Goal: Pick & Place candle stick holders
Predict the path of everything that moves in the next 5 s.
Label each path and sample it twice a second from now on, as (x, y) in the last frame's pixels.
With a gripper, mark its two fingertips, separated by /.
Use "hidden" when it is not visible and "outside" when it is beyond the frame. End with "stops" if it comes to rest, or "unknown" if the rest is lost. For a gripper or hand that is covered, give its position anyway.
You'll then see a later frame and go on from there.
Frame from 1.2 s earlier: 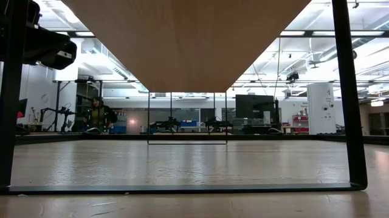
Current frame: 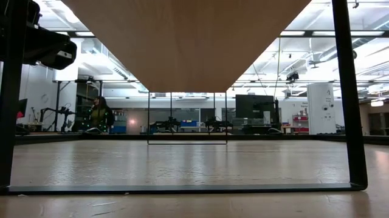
robot's right gripper: outside outside outside outside (295, 32)/(295, 32) (314, 18)/(314, 18) (317, 26)/(317, 26) stops

